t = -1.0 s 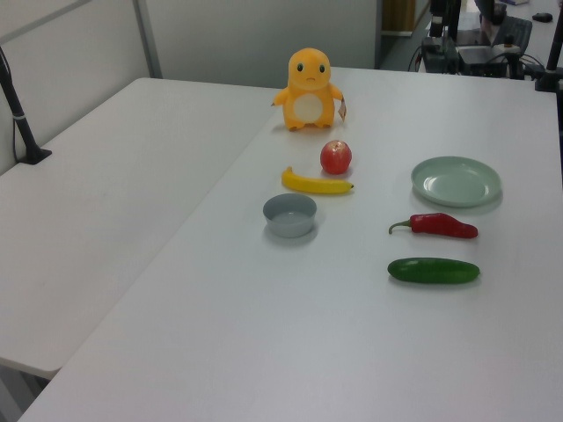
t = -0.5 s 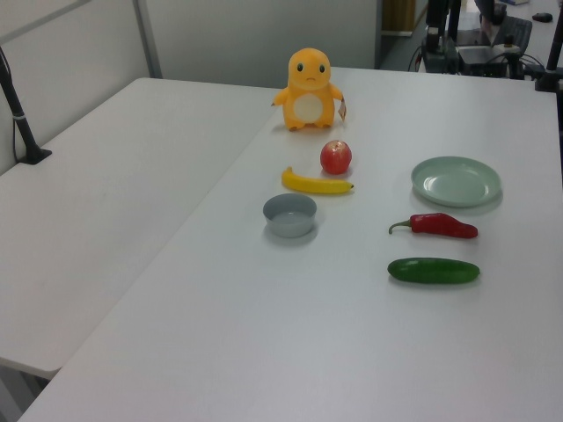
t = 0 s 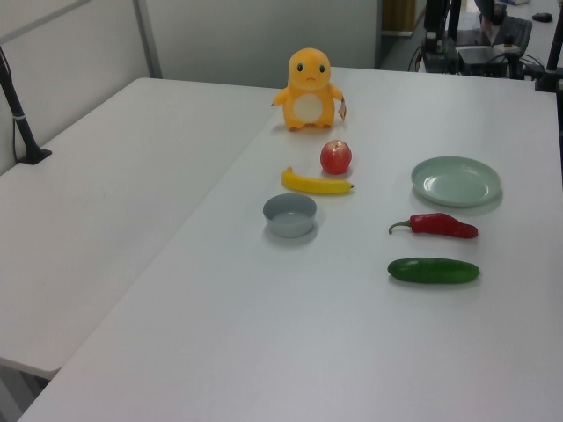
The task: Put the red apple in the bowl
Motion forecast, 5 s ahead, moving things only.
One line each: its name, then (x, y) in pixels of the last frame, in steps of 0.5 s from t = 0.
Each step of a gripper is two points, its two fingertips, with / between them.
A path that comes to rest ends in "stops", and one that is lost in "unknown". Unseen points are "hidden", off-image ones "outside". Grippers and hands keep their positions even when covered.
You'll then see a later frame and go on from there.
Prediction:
red apple: (335, 157) (335, 157) (335, 157) (335, 157) (335, 157) (335, 157) (335, 157) (336, 156) (337, 154) (335, 146) (338, 124)
gripper: (437, 40)/(430, 51) (430, 52)/(423, 64) (391, 64)/(381, 76) (365, 86)/(354, 101) (352, 105)/(340, 121) (352, 120)/(341, 139) (346, 135)/(336, 154) (343, 138)/(334, 160) (342, 142)/(335, 160) (340, 136)/(332, 154) (343, 107)/(334, 124)

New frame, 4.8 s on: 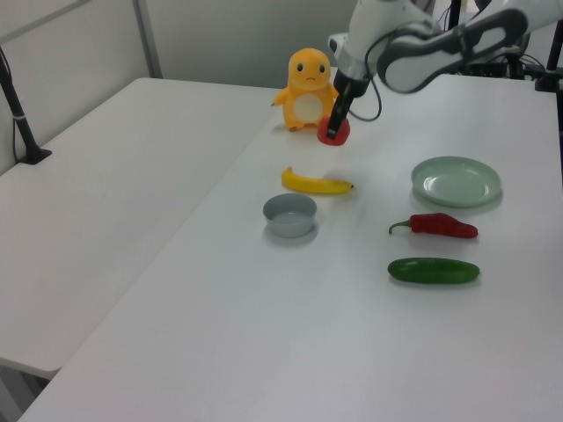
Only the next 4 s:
red apple: (333, 130) (342, 117) (326, 146) (308, 173) (293, 192) (290, 208) (294, 213) stops
gripper: (340, 119)/(331, 136) (350, 102)/(341, 119) (335, 134)/(328, 152) (311, 159)/(304, 179) (298, 177)/(290, 196) (297, 181)/(288, 205) (298, 153)/(286, 176) (367, 72)/(349, 88) (440, 30)/(420, 40)

